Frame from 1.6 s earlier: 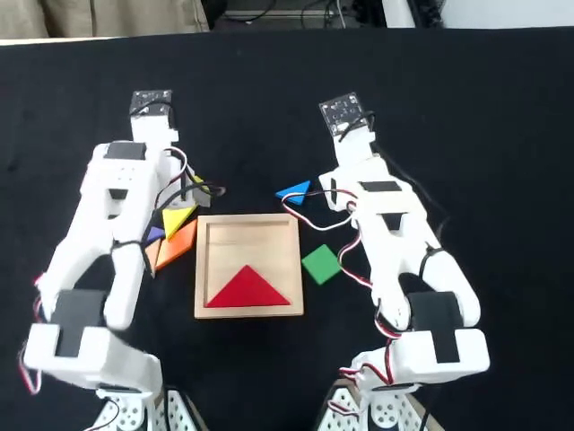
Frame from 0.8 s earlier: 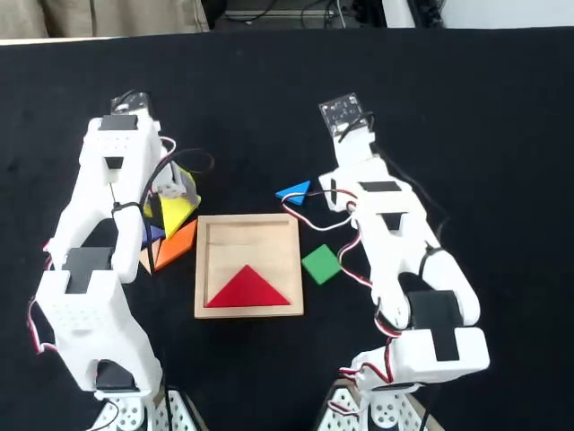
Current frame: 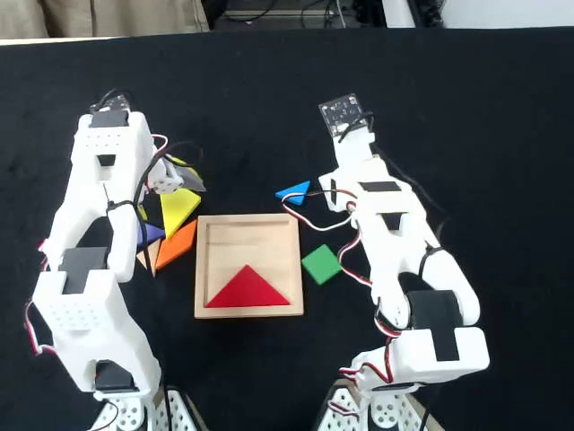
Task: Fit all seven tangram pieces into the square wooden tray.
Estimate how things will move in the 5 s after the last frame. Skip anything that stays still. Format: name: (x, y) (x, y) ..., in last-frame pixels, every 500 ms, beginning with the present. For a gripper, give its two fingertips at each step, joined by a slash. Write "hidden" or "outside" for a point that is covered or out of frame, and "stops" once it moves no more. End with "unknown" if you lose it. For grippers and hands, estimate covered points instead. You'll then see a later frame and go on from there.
left gripper: (145, 219)/(205, 190) (150, 218)/(211, 191) (154, 217)/(210, 197) (154, 216)/(207, 199) (151, 206)/(198, 198) (149, 196)/(199, 208) (147, 191)/(199, 214) (147, 192)/(197, 216) (148, 192)/(199, 215) (150, 190)/(200, 210) (149, 189)/(195, 216)

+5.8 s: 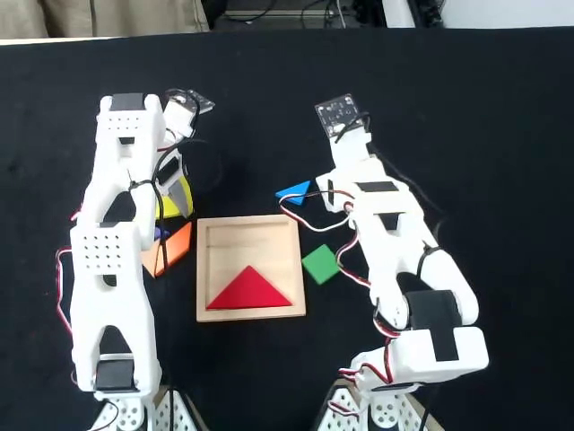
yellow large triangle: (167, 201) (167, 201) (167, 201) (167, 201) (168, 201) (176, 204) (184, 210) (188, 224) (183, 224) (215, 244) (231, 260)
left gripper: (150, 187)/(190, 216) (150, 187)/(190, 217) (151, 187)/(190, 218) (152, 187)/(184, 212) (154, 187)/(175, 203) (164, 190)/(180, 205) (174, 197)/(187, 208) (180, 211)/(193, 220) (179, 209)/(195, 215) (208, 233)/(225, 234) (225, 249)/(242, 251)
right gripper: (349, 215)/(361, 211) (349, 215)/(361, 211) (349, 215)/(361, 211) (349, 215)/(361, 211) (349, 215)/(361, 211) (349, 215)/(361, 211) (349, 215)/(361, 211) (350, 214)/(362, 211) (352, 214)/(365, 210) (373, 207)/(386, 205) (375, 207)/(387, 205)

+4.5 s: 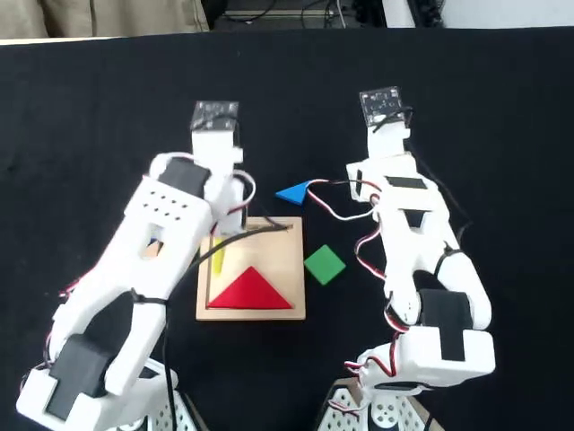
yellow large triangle: (218, 246) (232, 261) (239, 265) (239, 262) (239, 260) (240, 256) (242, 253) (242, 253) (243, 253) (253, 244) (255, 242)
left gripper: (211, 235)/(228, 236) (226, 249)/(243, 252) (232, 255)/(249, 258) (231, 256)/(260, 257) (230, 257)/(272, 256) (220, 255)/(262, 262) (204, 251)/(240, 273) (192, 251)/(204, 278) (212, 248)/(222, 271) (212, 234)/(222, 252) (173, 210)/(194, 206)
right gripper: (375, 207)/(387, 205) (375, 207)/(387, 205) (375, 207)/(387, 205) (375, 207)/(387, 205) (375, 207)/(387, 205) (375, 207)/(387, 205) (374, 207)/(387, 205) (368, 212)/(381, 209) (364, 213)/(377, 210) (363, 213)/(376, 210) (342, 221)/(355, 216)

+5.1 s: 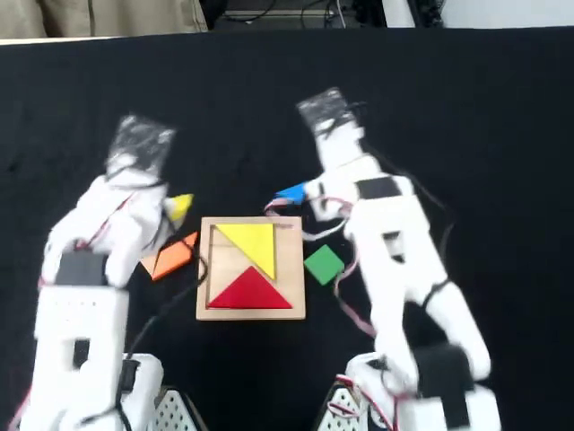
yellow large triangle: (255, 242) (255, 242) (257, 242) (256, 242) (251, 237) (247, 239) (247, 239) (246, 239) (242, 239) (237, 239) (235, 239)
square wooden tray: (251, 268) (251, 268) (251, 268) (251, 268) (251, 260) (250, 262) (250, 263) (250, 263) (247, 263) (241, 264) (240, 264)
left gripper: (167, 207)/(189, 199) (143, 244)/(160, 233) stops
right gripper: (339, 222)/(352, 217) (289, 263)/(300, 257) (264, 266)/(274, 260) (270, 259)/(281, 252) (265, 253)/(275, 247) (248, 260)/(258, 253) (248, 255)/(258, 249) (242, 258)/(252, 251) (239, 254)/(250, 248) (236, 251)/(247, 244) (233, 258)/(244, 251)

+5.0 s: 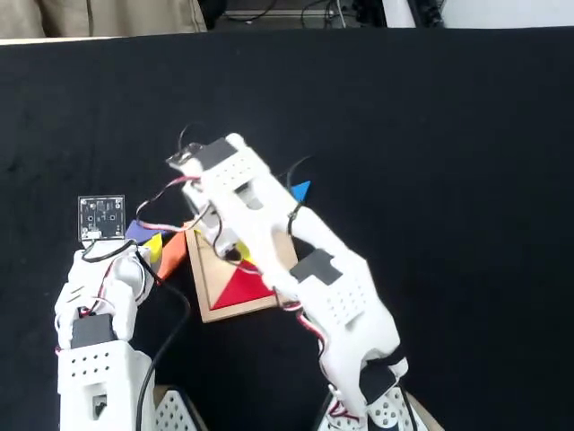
yellow large triangle: (235, 239) (234, 239) (232, 239) (225, 238) (221, 235) (212, 228) (207, 226) (203, 225) (203, 225) (198, 238) (192, 248)
square wooden tray: (240, 264) (239, 264) (239, 265) (231, 264) (227, 260) (221, 253) (218, 249) stops
red large triangle: (246, 287) (245, 287) (245, 287) (238, 286) (235, 283) (230, 274) (227, 271) stops
orange parallelogram: (171, 256) (171, 256) (170, 257) (165, 261) (161, 263) (158, 265) (156, 267) stops
purple triangle: (140, 236) (140, 236) (140, 236) (137, 235) (135, 235) (129, 235) (125, 236) stops
left gripper: (145, 246)/(161, 235) (145, 246)/(161, 235) (145, 246)/(161, 235) (145, 246)/(161, 235) (145, 246)/(161, 235) (145, 246)/(161, 235) (145, 246)/(160, 235) (143, 246)/(159, 235) (144, 246)/(159, 235) (144, 246)/(160, 235) (134, 245)/(149, 234)
right gripper: (233, 258)/(244, 251) (232, 258)/(243, 251) (231, 258)/(241, 251) (226, 254)/(236, 248) (222, 250)/(233, 243) (216, 240)/(227, 234) (211, 240)/(221, 233) (201, 243)/(212, 237) (228, 226)/(239, 220) (224, 237)/(234, 231) (212, 239)/(223, 233)

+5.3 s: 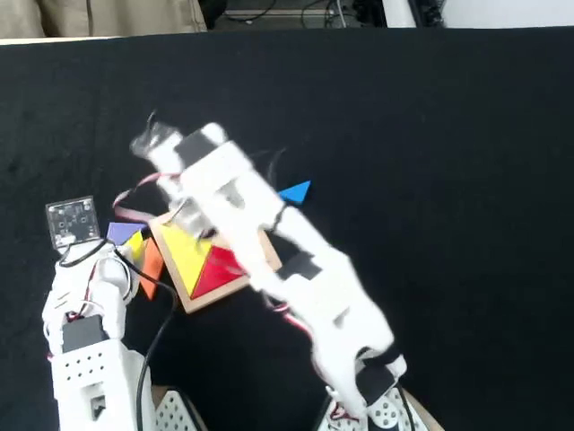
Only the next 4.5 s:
yellow large triangle: (187, 254) (187, 254) (187, 254) (187, 254) (188, 253) (189, 252) (186, 258) (194, 262) (199, 263) (199, 263)
square wooden tray: (215, 247) (215, 247) (215, 247) (215, 247) (215, 246) (216, 246) (215, 256) (224, 267) (228, 270) (228, 270)
red large triangle: (223, 269) (223, 269) (223, 269) (223, 269) (224, 269) (223, 268) (215, 280) (218, 292) stops
left gripper: (126, 244)/(141, 233) (154, 235)/(174, 229) (175, 215)/(196, 213) (178, 190)/(196, 199) (187, 198)/(204, 211) (187, 195)/(200, 207) (205, 202)/(220, 215) (235, 212)/(246, 228) (223, 205)/(231, 224) (188, 186)/(196, 204)
right gripper: (205, 237)/(216, 231) (286, 198)/(299, 192) (322, 219)/(335, 215) (349, 206)/(361, 203) (347, 206)/(360, 203) (350, 205)/(363, 202) (367, 200)/(379, 198) (374, 198)/(387, 197) stops

